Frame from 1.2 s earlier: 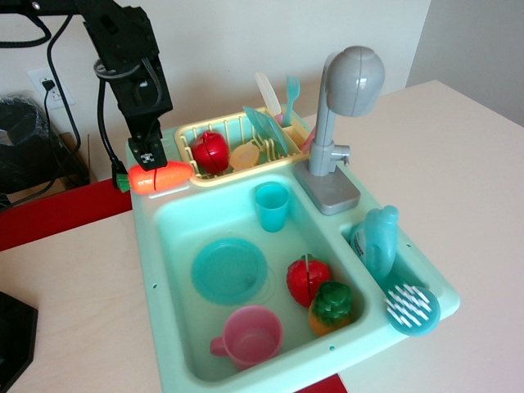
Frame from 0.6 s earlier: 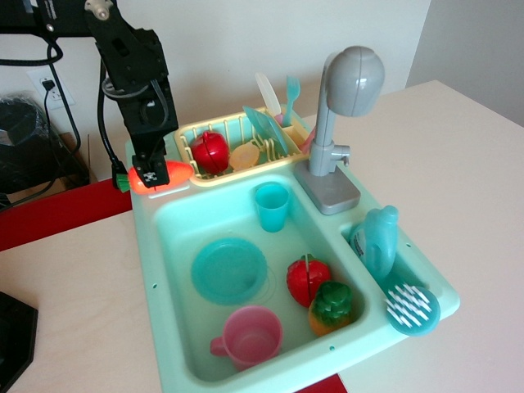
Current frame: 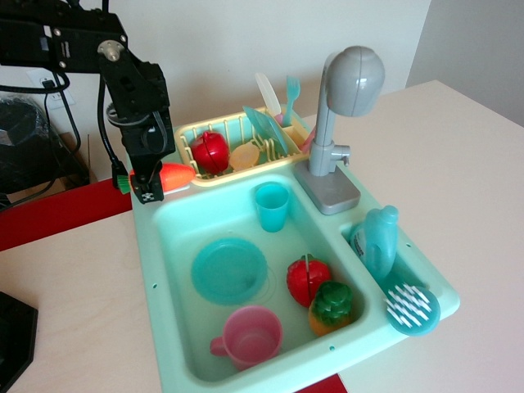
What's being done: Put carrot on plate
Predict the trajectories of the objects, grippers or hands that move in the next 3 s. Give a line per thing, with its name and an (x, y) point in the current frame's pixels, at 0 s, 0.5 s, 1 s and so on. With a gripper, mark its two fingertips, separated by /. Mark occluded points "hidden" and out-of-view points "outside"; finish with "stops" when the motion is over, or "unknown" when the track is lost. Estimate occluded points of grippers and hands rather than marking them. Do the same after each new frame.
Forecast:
orange toy carrot: (160, 179) (158, 178) (167, 171) (198, 197) (220, 232) (229, 252) (232, 257)
black robot gripper: (151, 201)/(148, 170) (151, 200)/(149, 176) (159, 195)/(156, 172) (186, 227)/(185, 202) (208, 263)/(207, 237) (218, 282)/(218, 254) (216, 282)/(217, 249)

